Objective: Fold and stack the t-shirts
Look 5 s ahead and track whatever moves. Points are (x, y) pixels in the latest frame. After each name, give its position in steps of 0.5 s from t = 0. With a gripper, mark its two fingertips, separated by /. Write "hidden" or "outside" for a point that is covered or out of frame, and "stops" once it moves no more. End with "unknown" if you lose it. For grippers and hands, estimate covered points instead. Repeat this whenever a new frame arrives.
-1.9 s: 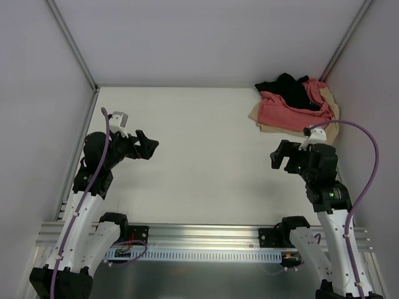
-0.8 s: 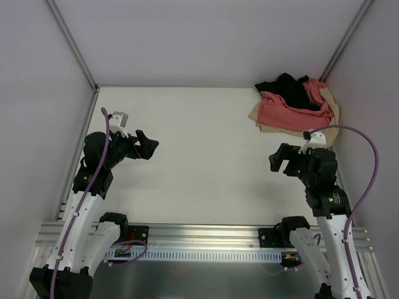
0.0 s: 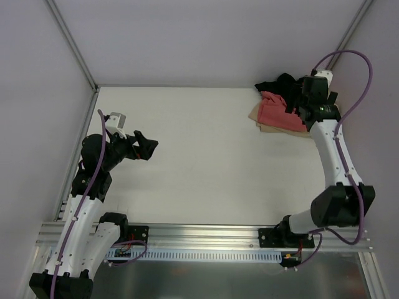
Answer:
red t-shirt: (293, 109) (293, 109) (293, 109) (293, 109) (294, 108) (302, 103) (304, 115) (305, 124) (305, 125) (305, 125) (303, 115)
black t-shirt: (290, 92) (290, 92) (290, 92) (290, 92) (290, 92) (290, 96) (291, 99) (293, 102) stops
tan t-shirt: (302, 120) (302, 120) (302, 120) (302, 120) (302, 119) (304, 120) (305, 128) (308, 134) stops
robot's right gripper: (296, 108)/(320, 113) (307, 111)/(325, 119) (313, 103)/(326, 114) (318, 114)/(318, 115) (319, 114)/(319, 114) (337, 79)/(337, 79) (332, 82)/(336, 86) (325, 90)/(335, 100) (320, 107)/(330, 117) (324, 119)/(324, 119) (329, 77)/(329, 77)

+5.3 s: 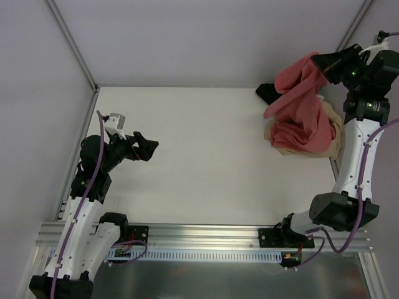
red t-shirt: (301, 108) (264, 107) (247, 106) (283, 111) (248, 102) (216, 111) (228, 152) (243, 188) stops
robot's left gripper: (138, 137)/(158, 141) (139, 137)/(158, 141) (140, 138)/(159, 142) (141, 138)/(160, 142) (141, 138)/(160, 142) (141, 138)/(160, 142) (141, 138)/(160, 142) (141, 138)/(160, 142) (171, 145)/(185, 146) (200, 161)/(214, 161) (211, 158)/(211, 158)
robot's right gripper: (314, 57)/(314, 57) (271, 43)/(271, 43) (295, 29)/(295, 29) (297, 35)/(297, 35) (267, 32)/(267, 32) (221, 40)/(221, 40) (266, 95)/(261, 102) (266, 121)/(275, 131) (263, 154)/(277, 168) (264, 153)/(278, 165) (262, 154)/(276, 165)

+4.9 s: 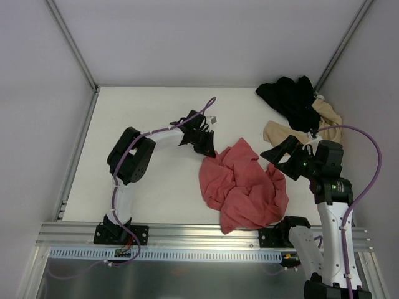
red t-shirt: (243, 188) (237, 189) (227, 191) (223, 192) (223, 192) (223, 192) (223, 192) (221, 188) (212, 179) (198, 168) (197, 167)
robot's left gripper: (214, 156)/(216, 156) (184, 167)/(184, 167) (160, 181)/(172, 179) (159, 187)/(177, 183) (162, 184)/(179, 182) (162, 183)/(179, 181) (161, 184)/(179, 182) (161, 185)/(178, 183) (161, 187)/(178, 185) (164, 188)/(181, 186) (165, 185)/(181, 185)
robot's right gripper: (262, 154)/(276, 165) (260, 157)/(274, 168) (260, 162)/(275, 172) (264, 161)/(278, 172) (264, 164)/(264, 164) (261, 155)/(269, 161) (259, 164)/(268, 169) (257, 164)/(257, 164) (227, 123)/(227, 123) (180, 119)/(194, 116) (212, 153)/(230, 143)

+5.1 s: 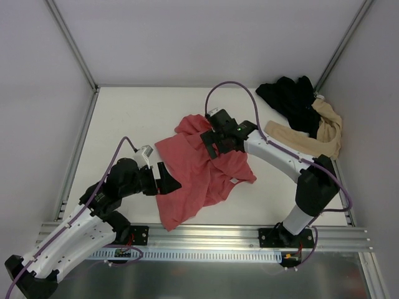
red t-shirt: (198, 168) (198, 168) (198, 168) (198, 168) (200, 167) (206, 166) (227, 164) stops
robot's left gripper: (164, 185)/(181, 184) (162, 186)/(177, 186) (160, 186)/(176, 187) (159, 187)/(175, 187) (159, 187)/(175, 187) (160, 187)/(176, 187) (162, 186)/(178, 185) (162, 186)/(178, 186) (170, 171)/(187, 172) (200, 113)/(218, 120) (175, 123)/(193, 126)
robot's right gripper: (214, 153)/(233, 143) (214, 165)/(232, 155) (211, 173)/(227, 163) (216, 168)/(229, 162) (230, 167)/(230, 167) (250, 151)/(250, 151) (267, 155)/(277, 153) (271, 155)/(271, 155) (276, 151)/(276, 151) (274, 153)/(274, 153) (272, 158)/(272, 158)

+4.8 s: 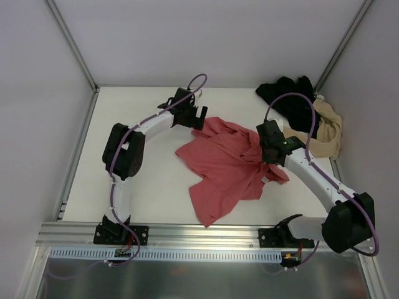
red t-shirt: (228, 164) (228, 164) (228, 164) (224, 163) (221, 160) (220, 150) (217, 128) (205, 166) (213, 180) (213, 163) (209, 150)
robot's left gripper: (185, 121)/(203, 126) (183, 127)/(199, 129) (193, 133)/(197, 133) (191, 134)/(192, 134) (169, 92)/(170, 92) (151, 87)/(152, 87) (110, 63)/(111, 63) (67, 129)/(68, 129) (82, 120)/(83, 120) (149, 102)/(149, 102) (146, 95)/(149, 95)
robot's right gripper: (272, 158)/(272, 158) (272, 158)/(272, 158) (272, 158)/(272, 158) (272, 158)/(272, 158) (276, 152)/(276, 152) (289, 132)/(289, 132) (315, 101)/(315, 101) (347, 142)/(347, 142) (346, 119)/(346, 119) (260, 103)/(260, 103) (248, 90)/(254, 91)

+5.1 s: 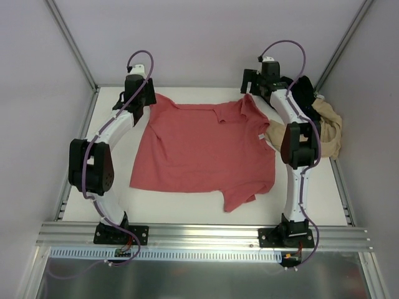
red t-shirt: (208, 148) (206, 148) (206, 148) (206, 148) (206, 148) (206, 148) (206, 148) (206, 148) (204, 149) (200, 151) (198, 153)
robot's left gripper: (141, 96)/(152, 95) (139, 118)/(154, 115) (149, 176)/(161, 170) (131, 191)/(147, 181) (126, 199)/(141, 188) (129, 191)/(142, 181) (129, 190)/(142, 179) (135, 187)/(136, 186) (133, 188)/(133, 188) (132, 198)/(132, 197) (125, 202)/(136, 188)
robot's right gripper: (242, 89)/(260, 91) (240, 116)/(261, 116) (249, 156)/(270, 157) (250, 159)/(271, 161) stops

